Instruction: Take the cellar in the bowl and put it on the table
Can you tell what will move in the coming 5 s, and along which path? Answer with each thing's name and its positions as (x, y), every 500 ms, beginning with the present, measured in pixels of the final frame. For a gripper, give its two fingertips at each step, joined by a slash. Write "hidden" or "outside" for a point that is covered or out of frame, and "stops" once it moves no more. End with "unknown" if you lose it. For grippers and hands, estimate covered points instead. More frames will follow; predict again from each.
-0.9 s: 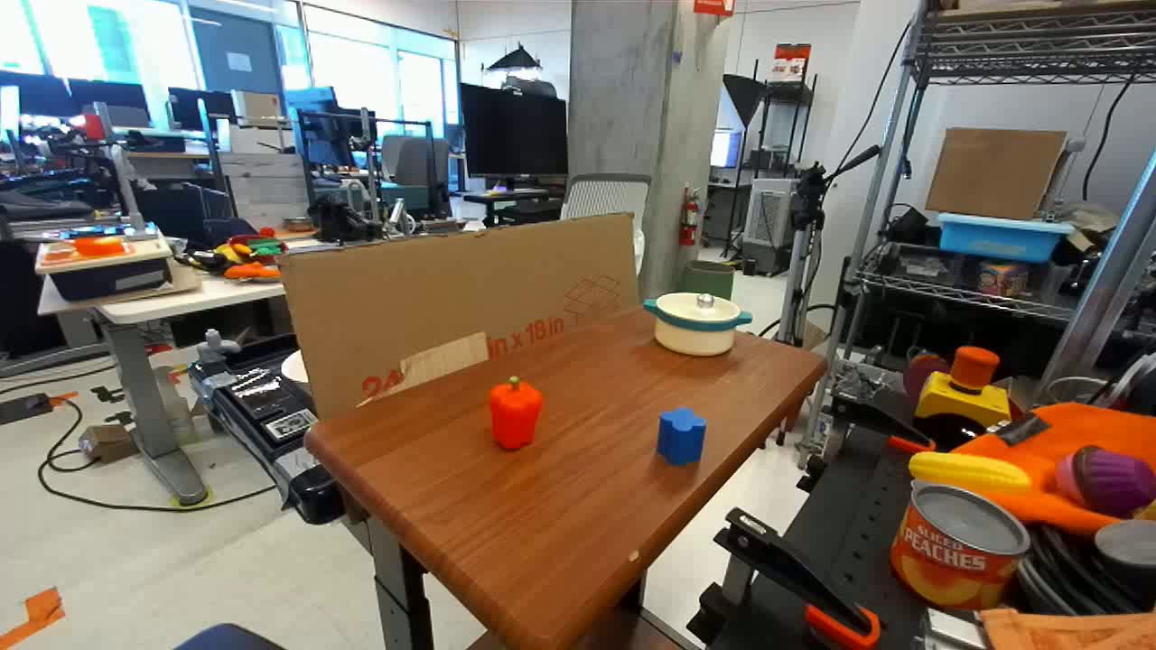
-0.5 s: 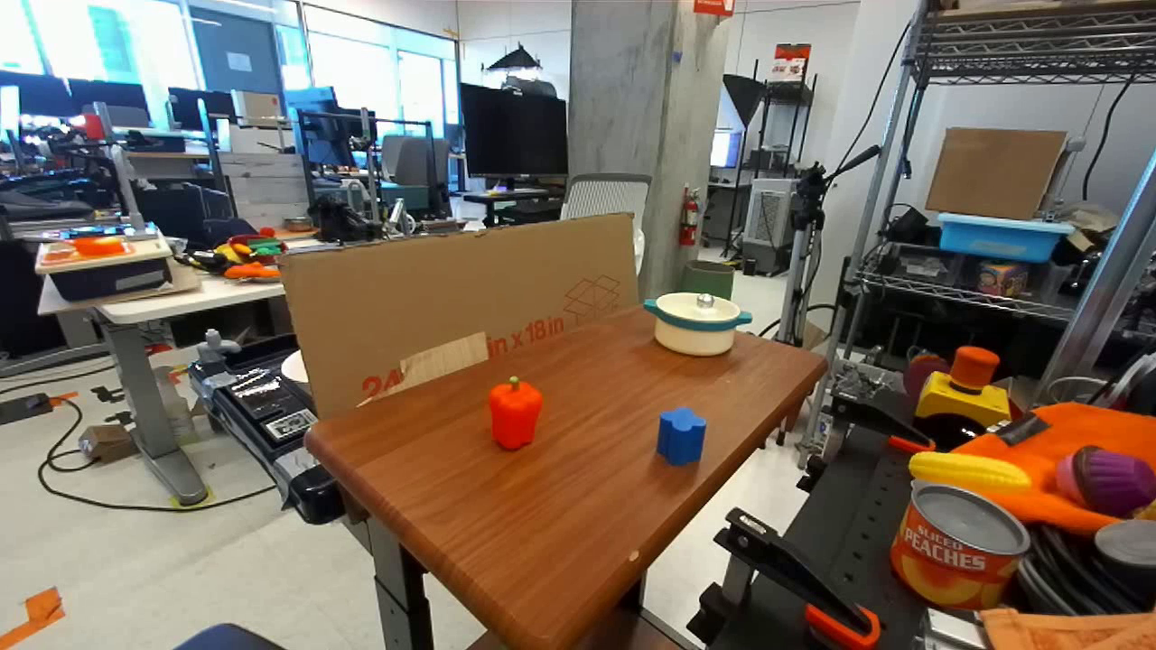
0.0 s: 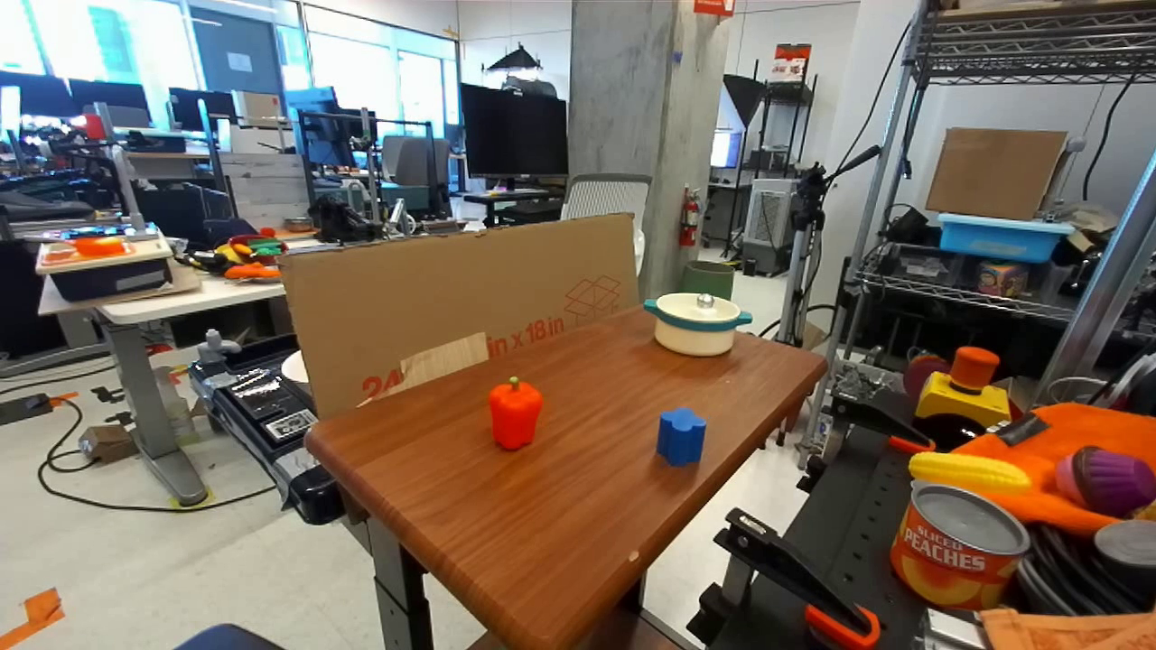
white salt shaker with silver cap: (703, 321) (703, 321) (703, 321) (703, 321) (703, 321) (703, 321) (703, 321) (702, 321) (693, 314) (660, 258) (617, 247)
gripper: outside (835, 26)/outside (734, 110)/(672, 76) (724, 183)/(667, 165) (735, 228)/(681, 219) (735, 260)/(681, 257) (732, 284)/(679, 284) (722, 305)/(683, 308) (703, 303)/(684, 305) (667, 237)/(647, 235) (602, 185)/(578, 179)

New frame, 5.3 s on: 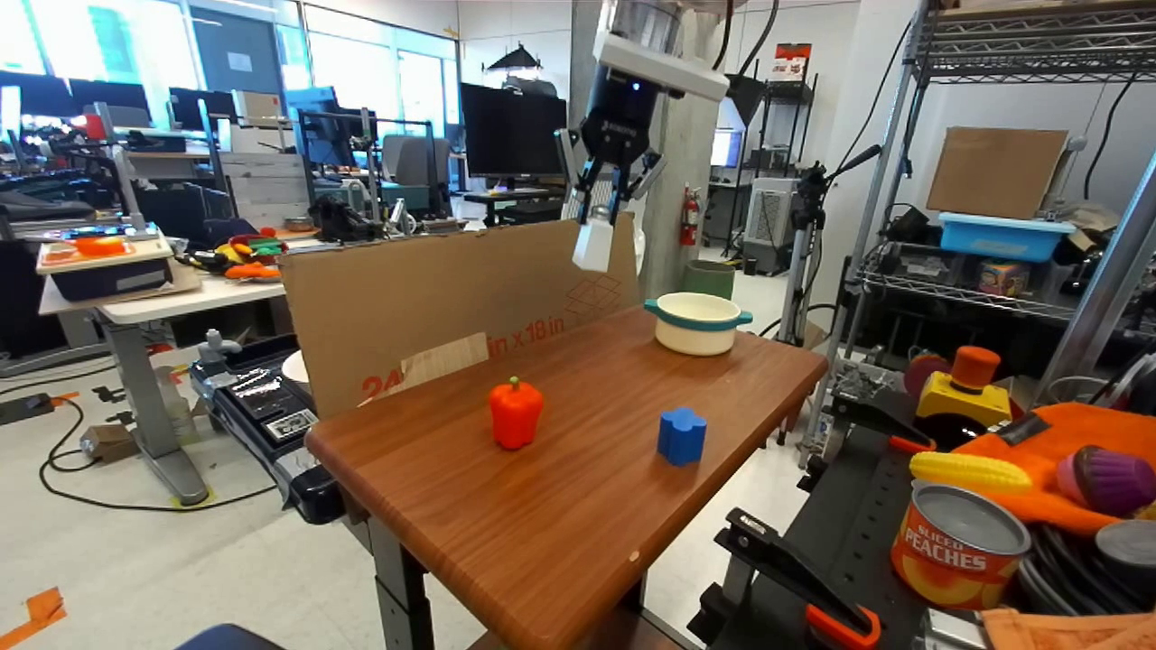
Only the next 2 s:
white salt shaker with silver cap: (594, 242) (585, 279) (577, 302) (581, 316) (585, 321)
gripper: (606, 228)/(583, 223) (596, 272)/(574, 269) (587, 287)/(566, 285) (594, 305)/(574, 304) (598, 280)/(552, 278)

